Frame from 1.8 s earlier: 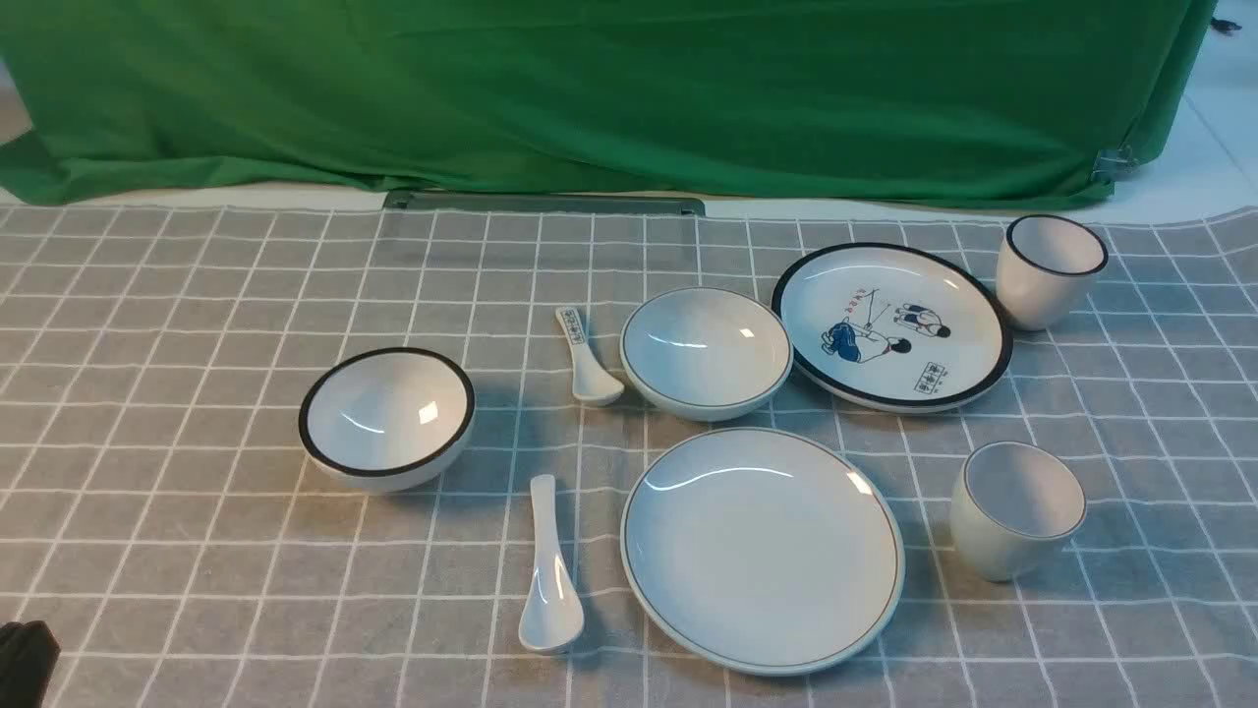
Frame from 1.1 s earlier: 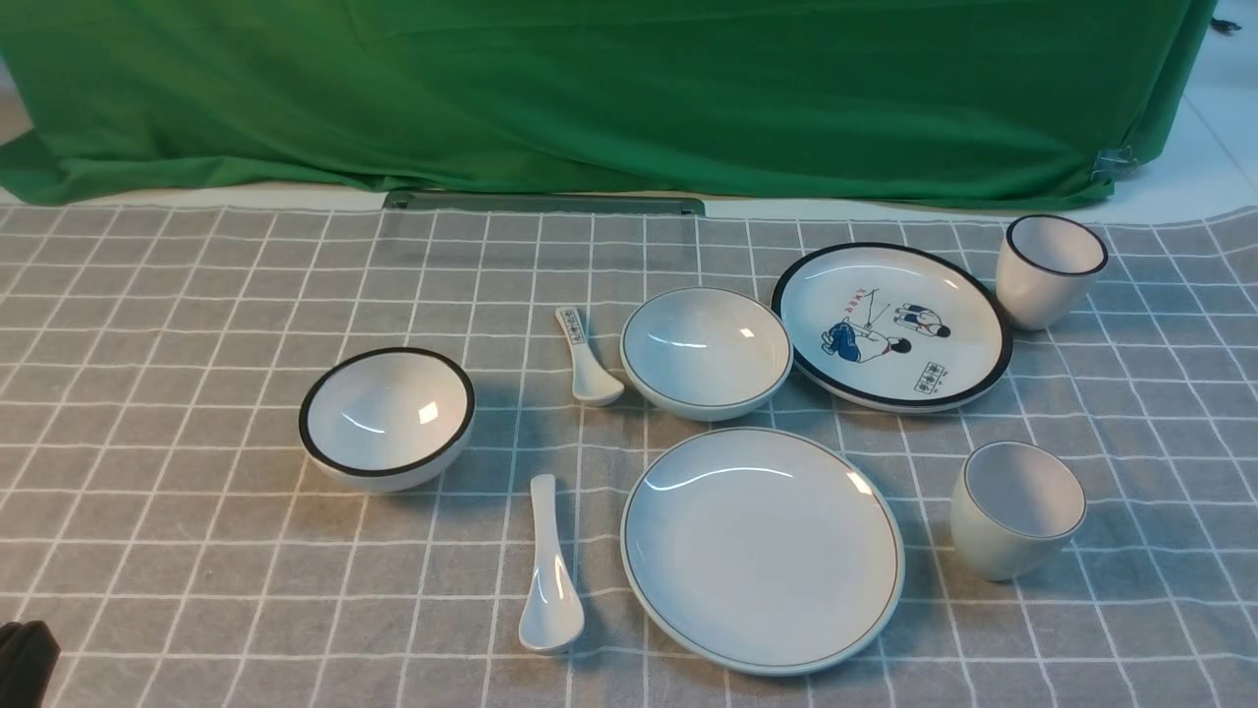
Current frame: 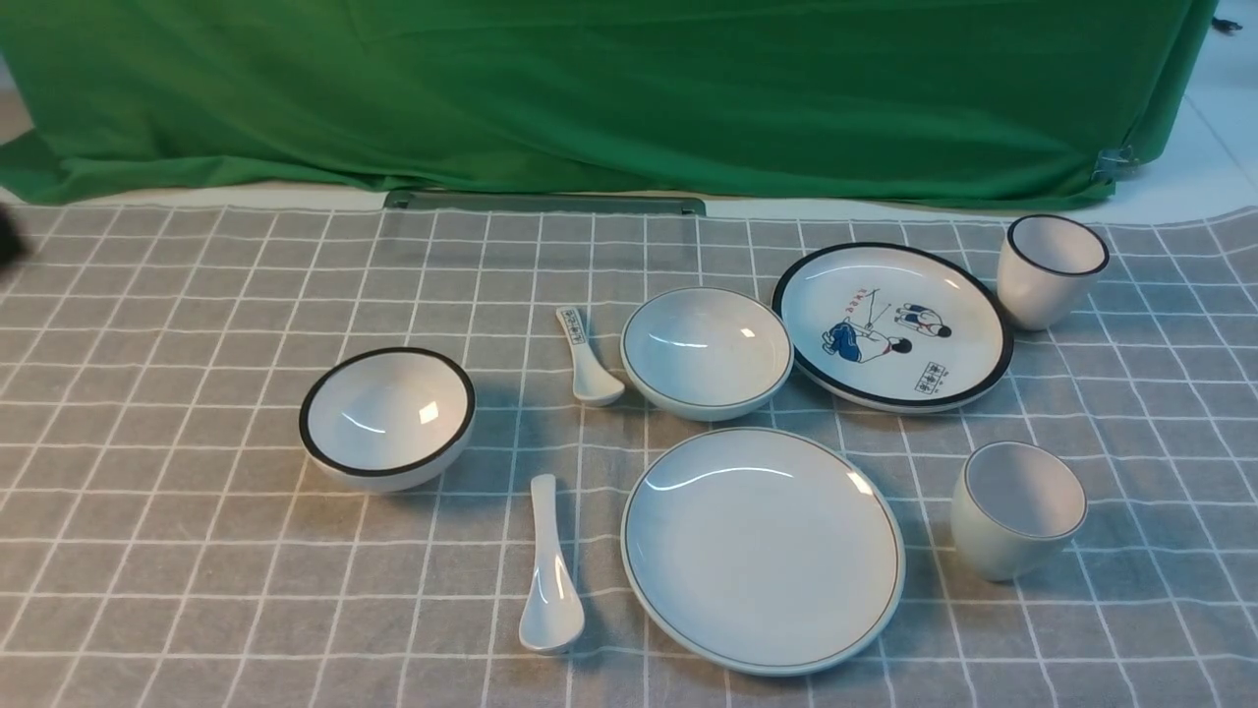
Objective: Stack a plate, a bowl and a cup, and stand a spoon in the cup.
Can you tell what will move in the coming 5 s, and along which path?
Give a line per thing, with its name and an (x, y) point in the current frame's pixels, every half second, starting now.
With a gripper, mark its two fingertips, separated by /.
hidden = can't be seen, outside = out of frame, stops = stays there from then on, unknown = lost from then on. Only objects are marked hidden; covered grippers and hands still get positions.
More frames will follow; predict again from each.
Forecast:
white bowl with thin rim line: (706, 354) (706, 354) (706, 354) (704, 353) (702, 350) (678, 399) (726, 502) (729, 522) stops
white cup with thin rim line: (1016, 511) (1016, 511) (1016, 511) (1016, 511) (1016, 511) (1016, 511) (1016, 511) (1018, 510) (957, 380) (859, 407) (756, 481)
robot's left gripper: outside (447, 312)/(447, 312) (620, 252)/(626, 253) (604, 304)/(669, 319) (634, 316)/(639, 317) (600, 344)/(605, 345) (666, 472)/(671, 474) (647, 477)/(687, 494) (558, 310)/(565, 312) (390, 516)/(391, 516) (396, 509)/(397, 509)
robot's right gripper: outside outside outside outside outside (1234, 495)/(1238, 496) (1064, 476)/(1138, 482) (1031, 508)/(1100, 511) (1047, 363)/(1058, 363) (777, 425)/(787, 421) (753, 467)/(789, 453)

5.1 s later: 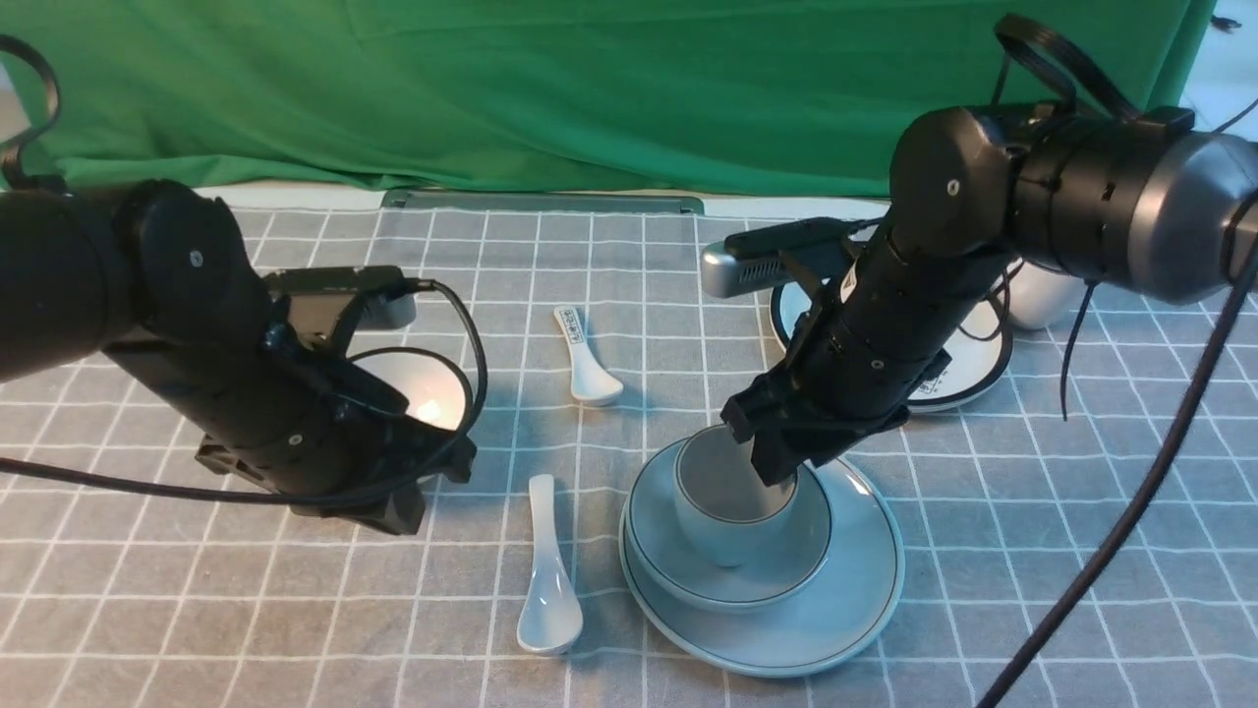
plain white ceramic spoon: (548, 568) (539, 570) (529, 571) (519, 572) (688, 343) (725, 307) (759, 370) (764, 422) (762, 446) stops
robot's left gripper: (399, 507)/(400, 508) (503, 460)/(505, 460) (510, 494)/(569, 499) (538, 504)/(555, 506) (708, 202)/(729, 207) (748, 235)/(768, 242) (831, 282)/(850, 293) (811, 345)/(829, 358) (769, 373)/(813, 406) (615, 302)/(616, 303) (278, 522)/(278, 522)
robot's right gripper: (751, 468)/(794, 451) (921, 319)/(974, 295) (1121, 241)/(1181, 218) (1126, 237)/(1186, 214) (1127, 236)/(1188, 213) (1125, 226)/(1184, 202) (1122, 219)/(1181, 195) (1120, 216)/(1178, 190) (1124, 201)/(1180, 177) outside outside

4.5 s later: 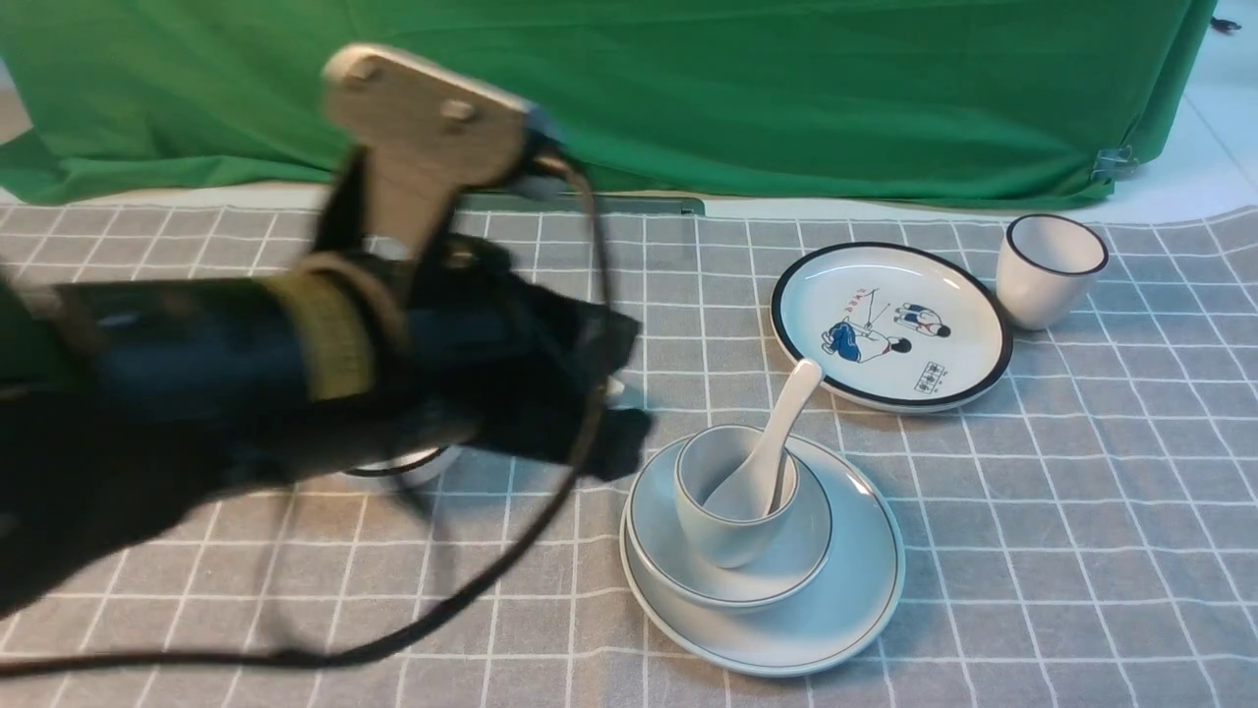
robot's left gripper: (615, 302)/(616, 303) (278, 522)/(278, 522) (207, 559)/(209, 561) (209, 562)/(211, 564) (8, 587)/(11, 588) (24, 642)/(27, 642) stops

